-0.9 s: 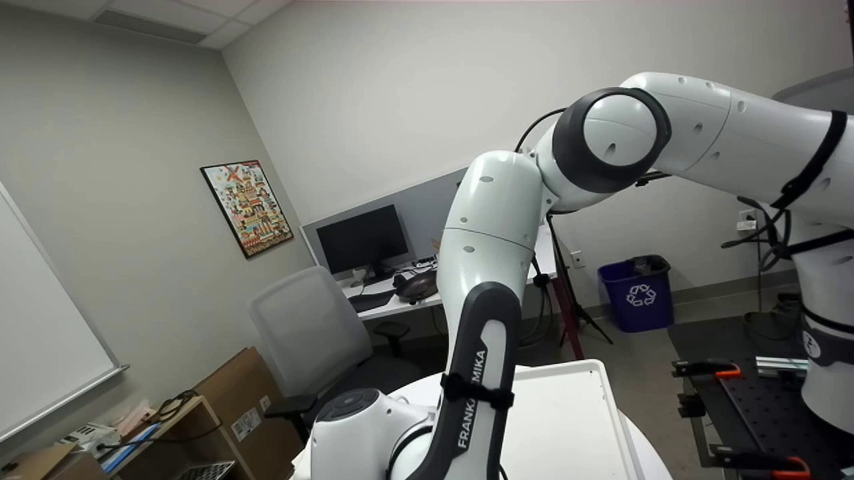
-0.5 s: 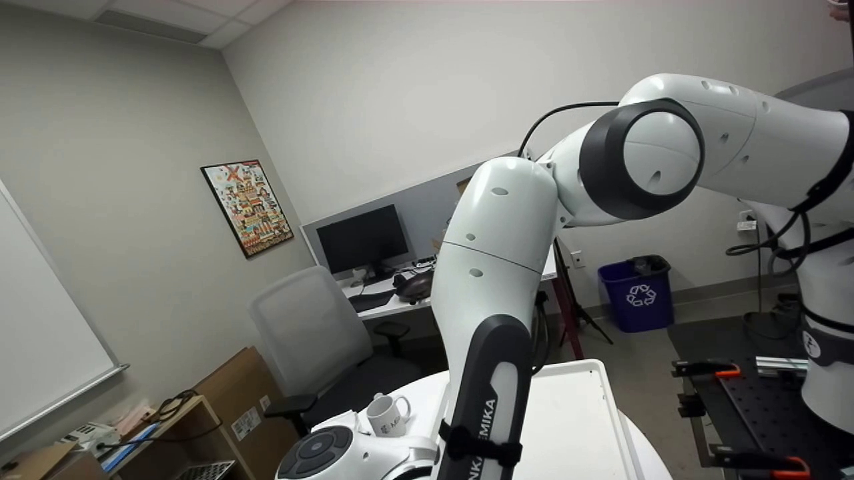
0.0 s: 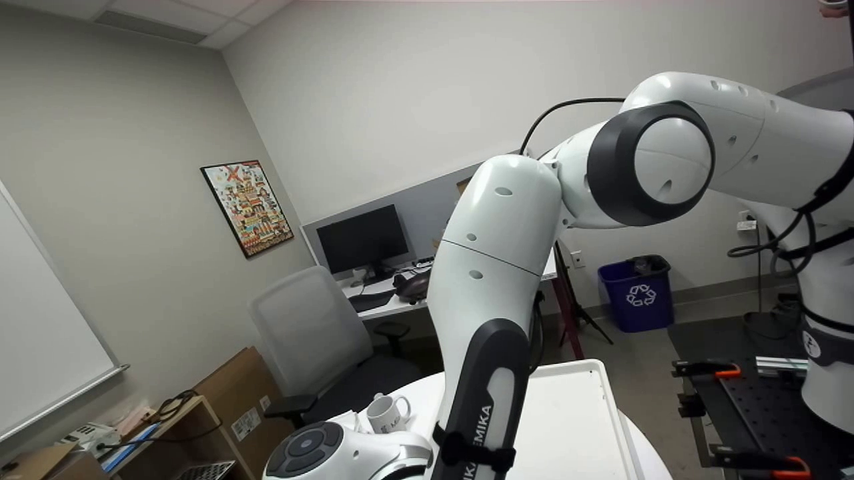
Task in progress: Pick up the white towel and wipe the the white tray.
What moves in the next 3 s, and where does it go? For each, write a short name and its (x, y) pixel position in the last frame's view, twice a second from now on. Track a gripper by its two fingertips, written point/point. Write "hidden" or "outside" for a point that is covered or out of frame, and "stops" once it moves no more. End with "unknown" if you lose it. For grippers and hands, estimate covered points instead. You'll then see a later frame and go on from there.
gripper: outside outside outside outside outside outside (402, 474)/outside

